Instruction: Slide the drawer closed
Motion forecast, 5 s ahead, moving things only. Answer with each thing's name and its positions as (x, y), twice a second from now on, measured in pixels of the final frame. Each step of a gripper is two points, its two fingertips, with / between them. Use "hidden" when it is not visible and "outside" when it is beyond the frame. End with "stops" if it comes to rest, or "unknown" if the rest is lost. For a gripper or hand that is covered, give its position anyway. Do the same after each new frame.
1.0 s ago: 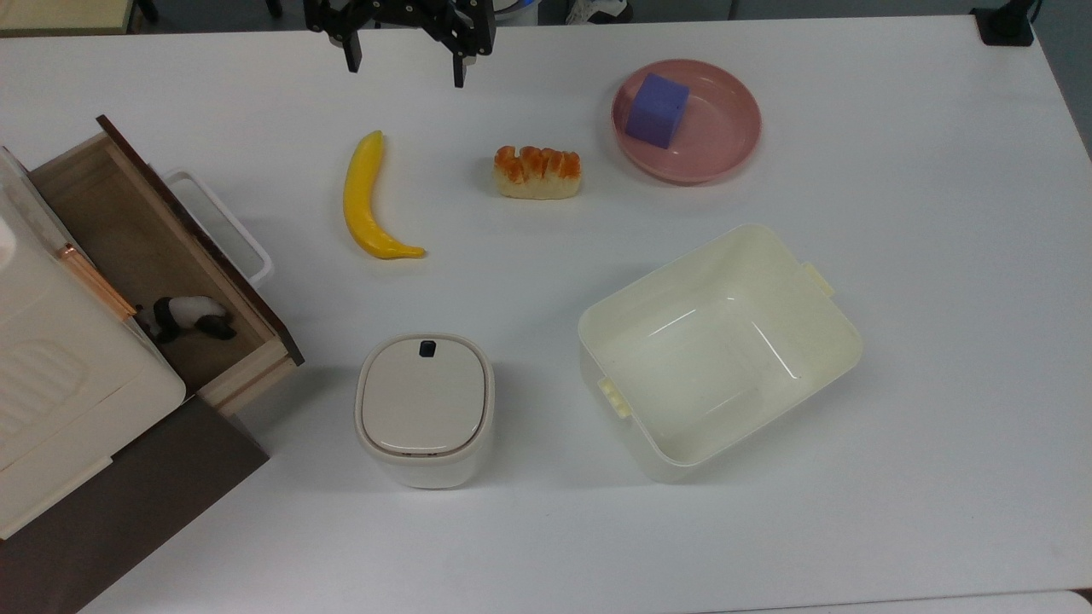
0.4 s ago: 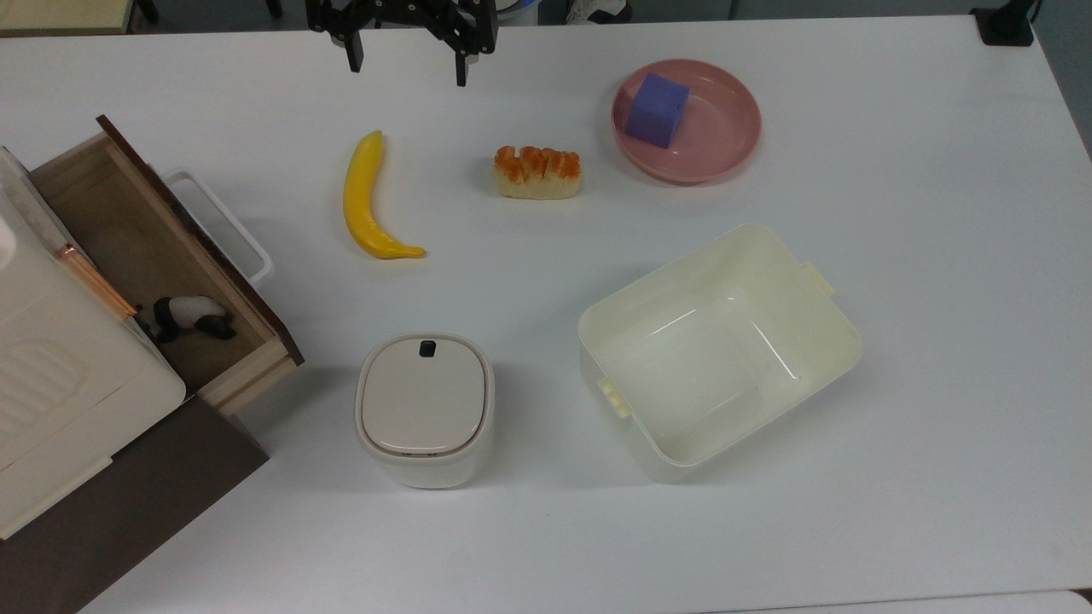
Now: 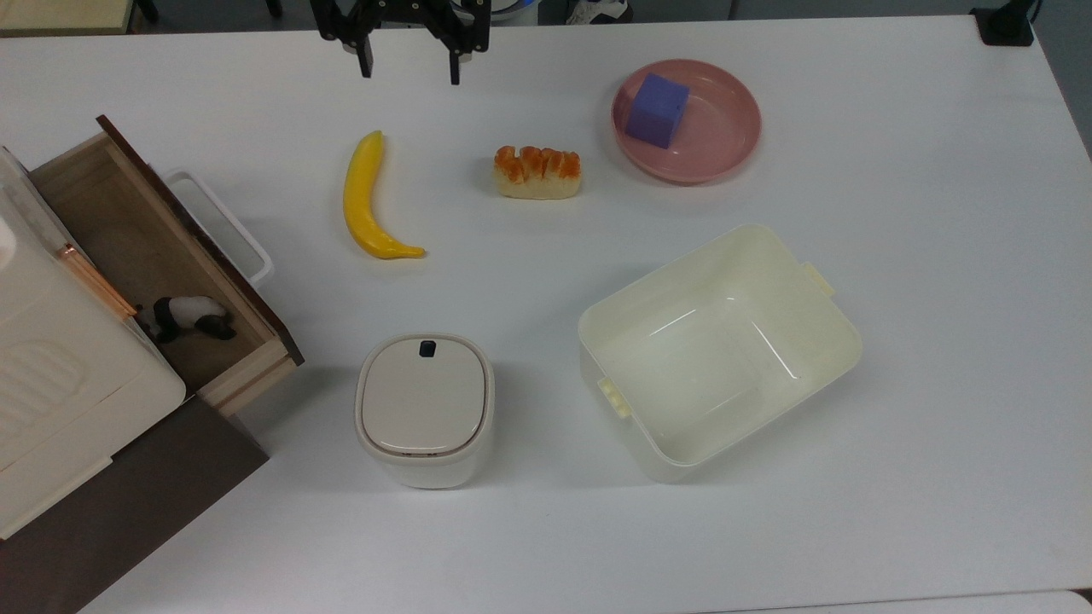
wooden drawer with white handle: (157, 269) (157, 269) (157, 269) (157, 269) (155, 271) (134, 285) (91, 315) (77, 324) stops
toy panda: (191, 317) (191, 317) (191, 317) (191, 317) (189, 319) (168, 333) hidden hidden hidden hidden hidden
gripper: (369, 68)/(454, 74) (423, 74)/(425, 74) (408, 82)/(409, 82) (369, 171)/(369, 171) (295, 225)/(296, 226) (244, 250)/(244, 251) (177, 264)/(177, 264) (162, 271)/(163, 272) (162, 274)/(164, 276) (195, 290)/(202, 294) (347, 235)/(357, 237)

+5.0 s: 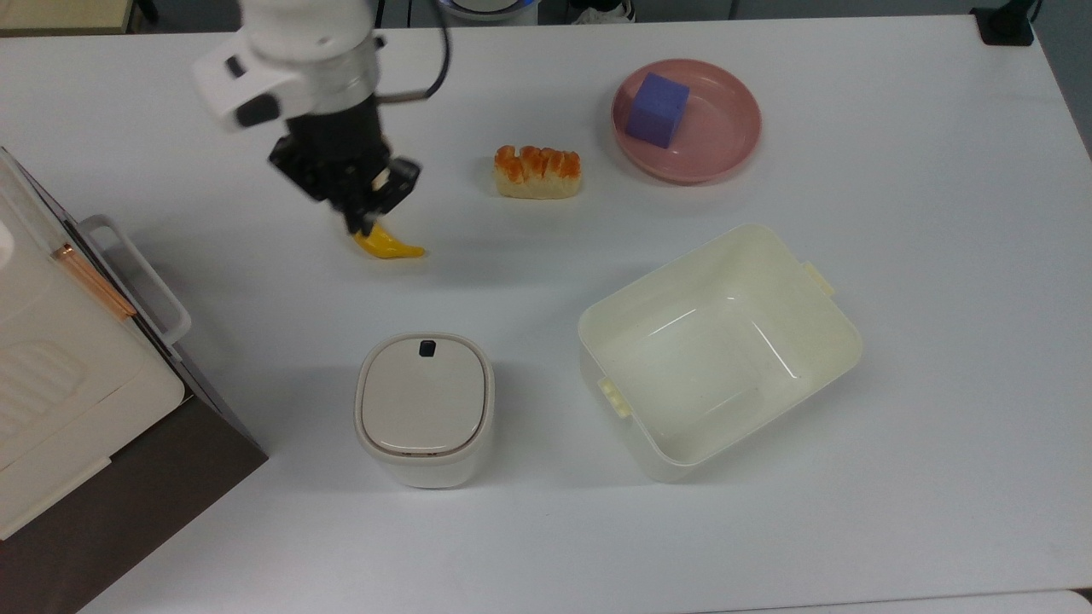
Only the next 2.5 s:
gripper: (348, 234)/(358, 236) (410, 121)/(430, 123) (368, 60)/(460, 70) (365, 54)/(461, 63) (347, 53)/(443, 64) (352, 54)/(450, 62)

